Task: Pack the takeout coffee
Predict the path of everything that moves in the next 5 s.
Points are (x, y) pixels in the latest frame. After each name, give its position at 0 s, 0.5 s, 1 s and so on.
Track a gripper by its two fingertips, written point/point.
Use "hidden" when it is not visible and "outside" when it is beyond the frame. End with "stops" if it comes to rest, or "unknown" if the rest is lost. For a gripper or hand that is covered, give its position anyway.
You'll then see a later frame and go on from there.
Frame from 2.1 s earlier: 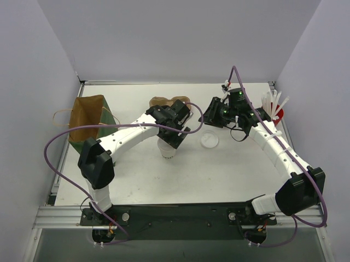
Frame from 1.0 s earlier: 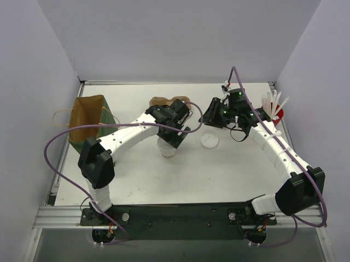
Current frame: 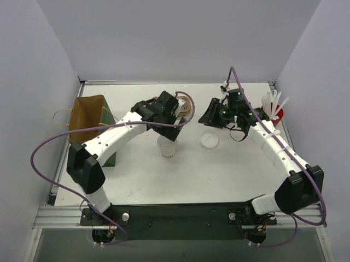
robot's left gripper: (158, 129)/(174, 138) (154, 130)/(164, 132) (156, 133)/(166, 135) (155, 138)/(165, 139) (156, 140)/(165, 141) stops
robot's right gripper: (199, 121)/(203, 122) (188, 129)/(192, 130) (178, 133)/(181, 133) (175, 135)/(178, 135) (174, 141)/(177, 141) (174, 141)/(177, 141) stops

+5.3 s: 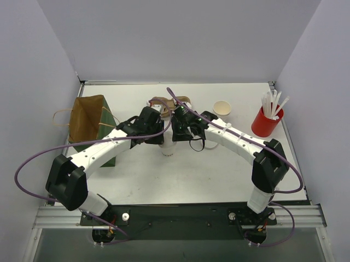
robot's right gripper: (174, 139)/(176, 139) (178, 138)/(178, 138) (179, 138)/(180, 138) (178, 138)/(179, 138) (176, 140)/(177, 140) (176, 140)/(177, 140) (175, 139)/(176, 139) (185, 125)/(186, 125) (175, 127)/(176, 127) (172, 132)/(173, 132) (172, 133)/(173, 133)

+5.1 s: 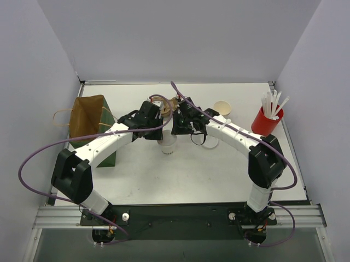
robot's left gripper: (157, 137)/(162, 138) (156, 137)/(162, 137) (156, 137)/(162, 137) (157, 137)/(162, 137) (157, 137)/(162, 137) (157, 137)/(162, 137) (157, 136)/(162, 137) (156, 136)/(162, 137) (157, 135)/(163, 136) (160, 132)/(167, 133) (157, 127)/(165, 128)
robot's right gripper: (172, 133)/(173, 133) (172, 134)/(173, 134) (172, 134)/(173, 134) (174, 134)/(176, 134) (175, 136)/(177, 136) (173, 137)/(176, 137) (172, 138)/(174, 138) (172, 138)/(174, 138) (171, 138)/(174, 138) (172, 143)/(176, 143) (177, 127)/(181, 127)

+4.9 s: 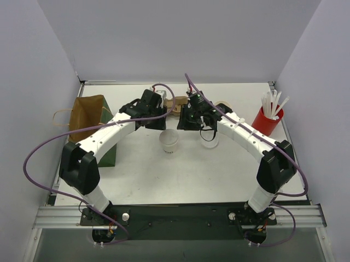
robot's left gripper: (157, 127)/(165, 128) (155, 137)/(162, 137) (158, 137)/(164, 137) (159, 137)/(163, 137) (159, 136)/(163, 136) (159, 136)/(163, 136) (160, 136)/(164, 136) (160, 135)/(164, 136) (159, 135)/(163, 135) (158, 135)/(163, 135) (156, 129)/(165, 129)
robot's right gripper: (178, 128)/(182, 129) (175, 131)/(179, 130) (173, 134)/(176, 134) (173, 134)/(176, 134) (173, 136)/(176, 136) (175, 134)/(180, 134) (175, 134)/(179, 135) (172, 140)/(175, 140) (172, 140)/(175, 141) (172, 139)/(174, 139) (173, 131)/(177, 132)

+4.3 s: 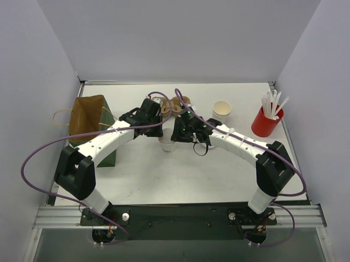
white lidded coffee cup: (167, 140) (168, 139) (168, 139) (168, 139) (168, 139) (168, 139) (169, 139) (177, 140) (205, 141) (226, 145) (241, 149)
robot's left gripper: (158, 135)/(163, 135) (157, 134)/(164, 134) (145, 122)/(155, 121) (136, 124)/(147, 122) (135, 125)/(146, 123) (132, 125)/(143, 123) (130, 124)/(141, 121) (130, 124)/(141, 122) (135, 125)/(145, 123) (142, 127)/(152, 126) (142, 127)/(152, 126)
robot's right gripper: (172, 140)/(174, 140) (172, 135)/(175, 135) (169, 128)/(181, 128) (161, 135)/(177, 131) (160, 134)/(176, 129) (158, 137)/(174, 132) (160, 136)/(173, 132) (166, 136)/(180, 132) (205, 135)/(219, 136) (238, 139)/(251, 145) (236, 141)/(250, 147)

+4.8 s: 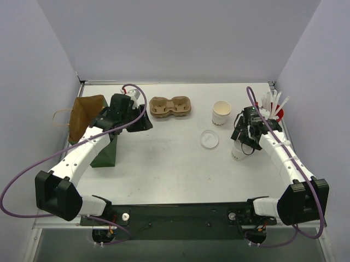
robot's left gripper: (142, 127)/(152, 126) (142, 127)/(153, 126) (144, 115)/(155, 114) (149, 101)/(154, 101) (145, 103)/(150, 102) (146, 106)/(151, 105) (148, 103)/(153, 102) stops
robot's right gripper: (237, 140)/(250, 145) (235, 141)/(251, 148) (233, 122)/(251, 129) (188, 93)/(199, 94) (186, 99)/(195, 99) (185, 103)/(191, 103) (185, 102)/(190, 102) stops

